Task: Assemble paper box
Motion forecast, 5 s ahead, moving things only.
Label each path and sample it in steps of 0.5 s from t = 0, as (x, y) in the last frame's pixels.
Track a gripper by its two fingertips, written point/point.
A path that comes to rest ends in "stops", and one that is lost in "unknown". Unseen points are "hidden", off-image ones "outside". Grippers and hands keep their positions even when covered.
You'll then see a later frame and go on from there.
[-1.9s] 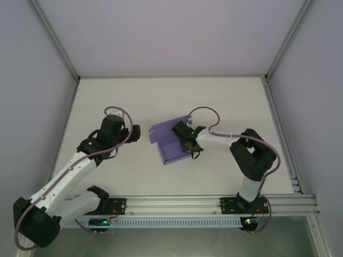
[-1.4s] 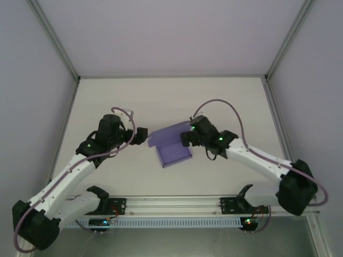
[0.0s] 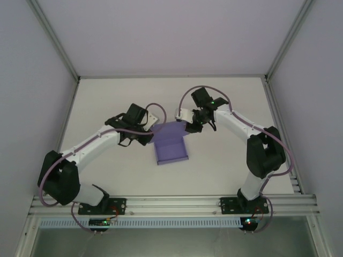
purple paper box: (170, 143) (169, 129) (173, 121) (173, 121) (173, 124) (172, 127) (169, 130) (167, 133) (168, 131) (168, 129) (167, 128)
robot's left gripper: (150, 134)/(152, 135) (153, 120)/(153, 120) (160, 112)/(160, 112) (162, 111)/(162, 111) (162, 118)/(162, 118) (162, 121)/(162, 121) (151, 130)/(169, 130) (143, 125)/(158, 120) (153, 132)/(161, 128) (155, 131)/(159, 128) (153, 131)/(155, 129)
robot's right gripper: (185, 128)/(186, 124) (184, 118)/(185, 117) (184, 111)/(185, 111) (184, 109)/(184, 109) (186, 117)/(186, 117) (186, 120)/(186, 120) (182, 125)/(182, 125) (180, 127)/(181, 127) (182, 136)/(190, 133) (189, 137)/(206, 133) (180, 119)/(195, 121)

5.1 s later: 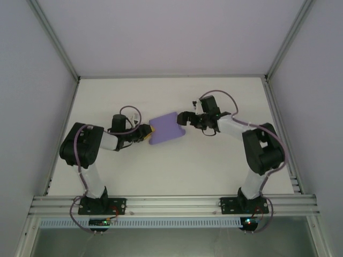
purple paper box: (166, 128) (165, 127) (179, 122) (196, 116) (197, 115) (195, 117) (189, 123) (181, 133) (176, 139) stops
robot's left gripper: (153, 131)/(155, 129) (153, 131)/(155, 129) (155, 112)/(167, 111) (182, 118)/(192, 136) (182, 115)/(189, 131) (183, 118)/(186, 126) (181, 119)/(183, 126) (167, 127)/(170, 134) (165, 139)/(167, 145) stops
robot's right gripper: (177, 119)/(191, 122) (169, 121)/(174, 124) (180, 112)/(184, 115) (206, 109)/(211, 113) (200, 113)/(203, 118) (199, 113)/(203, 120) (199, 109)/(209, 121) (205, 106)/(224, 103) (196, 119)/(209, 108) (187, 125)/(191, 120) (187, 125)/(188, 124)

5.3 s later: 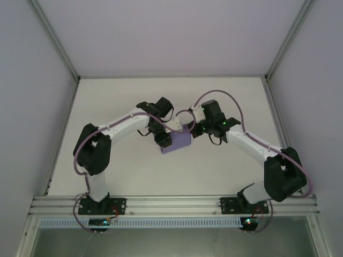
robot's left gripper: (167, 138)/(170, 143) (167, 137)/(170, 143) (167, 137)/(170, 143) (162, 126)/(172, 141) (148, 130)/(159, 137) (156, 136)/(158, 137) (157, 135)/(157, 135) (158, 135)/(158, 135) (159, 138)/(159, 138) stops
robot's right gripper: (188, 125)/(188, 125) (189, 127)/(189, 127) (189, 128)/(189, 128) (189, 130)/(189, 130) (188, 131)/(188, 131) (188, 130)/(188, 130) (187, 131)/(188, 131) (188, 132)/(188, 132) (187, 135)/(190, 134) (182, 129)/(196, 126) (185, 128)/(195, 127)

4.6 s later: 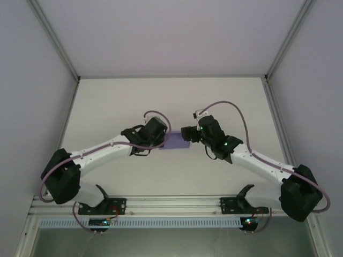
robot's left gripper: (159, 137)/(159, 137) (158, 138)/(163, 138) (151, 131)/(169, 132) (154, 137)/(164, 135) (161, 135)/(161, 135) (159, 134)/(162, 133) (150, 126)/(167, 125) (126, 126)/(144, 123) (116, 141)/(134, 136) stops
robot's right gripper: (183, 127)/(197, 124) (186, 128)/(195, 128) (185, 129)/(194, 129) (185, 130)/(193, 131) (188, 131)/(188, 131) (187, 129)/(188, 129) (181, 122)/(197, 121) (172, 137)/(176, 118) (173, 142)/(172, 129) (176, 129)/(176, 119) (180, 150)/(179, 132)

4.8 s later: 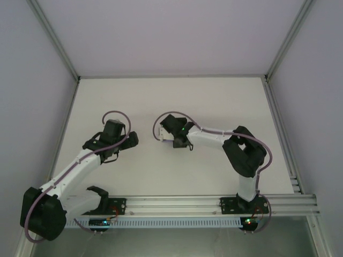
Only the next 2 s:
robot's left gripper: (116, 142)/(134, 136) (115, 141)/(134, 137) (98, 126)/(116, 118) (93, 129)/(112, 124) (93, 129)/(111, 125)
robot's right gripper: (178, 139)/(178, 122) (180, 149)/(181, 130) (222, 110)/(243, 107) (226, 127)/(244, 128) (225, 121)/(242, 121)

